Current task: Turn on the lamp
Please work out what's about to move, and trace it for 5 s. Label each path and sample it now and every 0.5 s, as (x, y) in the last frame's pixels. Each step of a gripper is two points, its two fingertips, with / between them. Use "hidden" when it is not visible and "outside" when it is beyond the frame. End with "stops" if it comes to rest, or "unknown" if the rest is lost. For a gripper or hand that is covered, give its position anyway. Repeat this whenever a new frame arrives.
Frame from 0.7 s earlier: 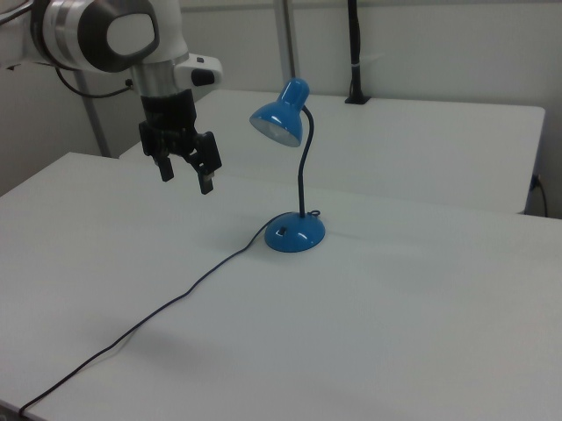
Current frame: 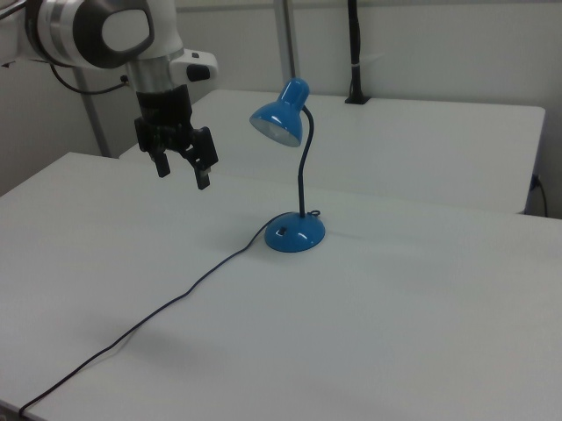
gripper: (203, 186)/(167, 176) (210, 188)/(174, 178) (201, 196)/(187, 193) (224, 193)/(223, 193) (252, 210)/(252, 209) (259, 224)/(258, 224) (272, 215)/(272, 215) (280, 223)/(279, 223) (282, 226)/(282, 226) (283, 221)/(283, 221) (263, 210)/(262, 209)

